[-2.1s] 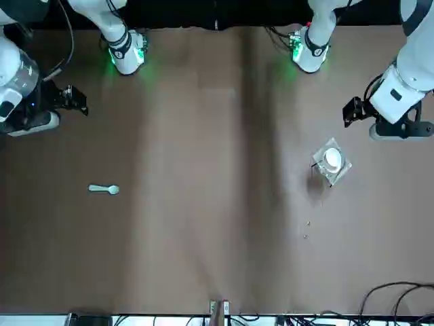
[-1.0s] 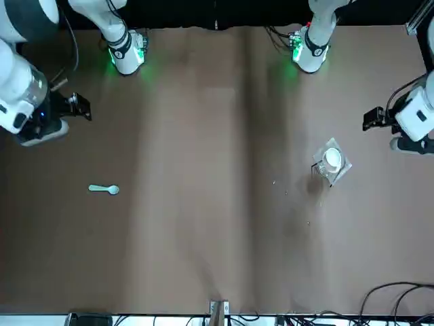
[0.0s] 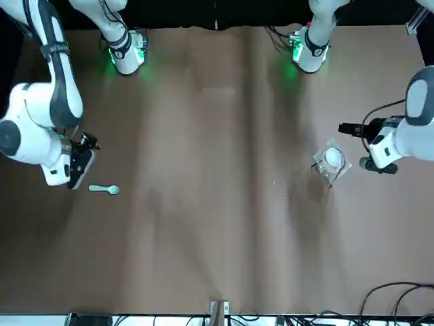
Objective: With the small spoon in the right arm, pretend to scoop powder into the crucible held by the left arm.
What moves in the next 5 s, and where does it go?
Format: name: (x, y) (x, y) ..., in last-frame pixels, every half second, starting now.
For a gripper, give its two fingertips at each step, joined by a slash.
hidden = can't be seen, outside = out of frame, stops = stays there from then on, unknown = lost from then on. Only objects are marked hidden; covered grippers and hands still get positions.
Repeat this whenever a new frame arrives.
small pale green spoon: (104, 189) (104, 189) (104, 189) (104, 189) (104, 189) (104, 189) (104, 189) (104, 189) (105, 189) (107, 183) (116, 176)
small white crucible: (332, 157) (332, 157) (332, 157) (332, 157) (332, 157) (332, 157) (332, 157) (332, 157) (331, 157) (327, 157) (314, 154)
left gripper: (100, 149)/(94, 143) (99, 169)/(100, 158) (96, 196)/(101, 175) (95, 200)/(100, 181) (95, 202)/(99, 185) (96, 201)/(99, 184) (97, 199)/(100, 183) (97, 197)/(99, 185) (97, 191)/(99, 186) (98, 183)/(100, 179) (106, 175)/(108, 170)
right gripper: (338, 131)/(340, 125) (331, 150)/(332, 145) (329, 158)/(330, 153) (332, 158)/(332, 153) (332, 158)/(332, 153) (333, 158)/(333, 153) (334, 158)/(334, 153) (335, 158)/(335, 153) (334, 158)/(334, 153) (331, 158)/(331, 153) (319, 154)/(319, 150)

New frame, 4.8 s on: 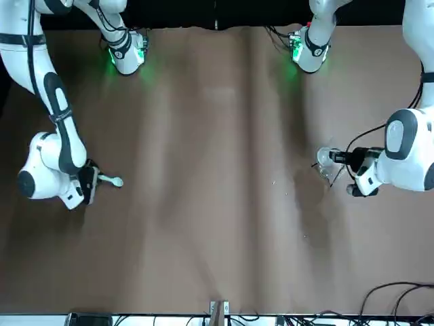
small pale green spoon: (109, 179) (126, 170) (145, 160) (171, 146) (190, 148) (186, 167) (184, 177) (192, 166) (201, 152) (208, 137) (211, 127)
small white crucible: (325, 157) (298, 149) (271, 147) (257, 160) (253, 167) (254, 168) (248, 170) (236, 165) (224, 160) (214, 155) (214, 154)
left gripper: (99, 179)/(101, 175) (116, 168)/(119, 164) (136, 156)/(138, 151) (164, 140)/(166, 136) (184, 141)/(186, 137) (182, 159)/(183, 155) (180, 166)/(179, 162) (187, 154)/(187, 149) (195, 139)/(196, 134) (202, 123)/(204, 119) (207, 115)/(208, 111)
right gripper: (330, 158)/(330, 153) (302, 149)/(302, 145) (276, 146)/(276, 142) (261, 159)/(261, 155) (258, 166)/(258, 162) (258, 168)/(258, 164) (252, 170)/(252, 165) (240, 165)/(240, 161) (227, 159)/(227, 155) (217, 154)/(217, 150) (217, 153)/(217, 149)

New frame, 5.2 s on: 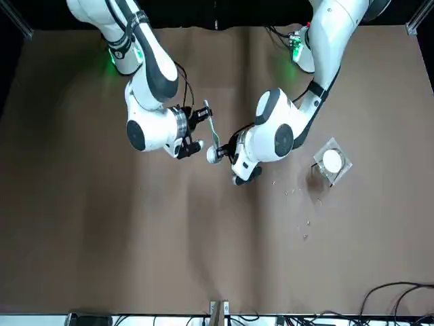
small pale green spoon: (212, 126) (202, 128) (168, 144) (131, 161) (109, 176) (102, 185) stops
small white crucible: (214, 154) (214, 154) (239, 162) (265, 171) (309, 159) (327, 156) (334, 154) stops
left gripper: (210, 115)/(210, 111) (200, 117)/(200, 114) (163, 135)/(164, 131) (123, 153)/(125, 149) (99, 173)/(102, 169) (92, 184)/(94, 180) (92, 189)/(93, 182) (94, 197)/(96, 175) (98, 183)/(98, 166) (101, 169)/(99, 157) (99, 155)/(97, 147)
right gripper: (217, 153)/(217, 149) (216, 153)/(216, 149) (242, 161)/(242, 157) (269, 169)/(269, 165) (312, 160)/(312, 155) (330, 157)/(330, 152) (337, 154)/(337, 150) (336, 155)/(336, 150) (335, 161)/(335, 155) (333, 168)/(333, 160) (331, 170)/(330, 162)

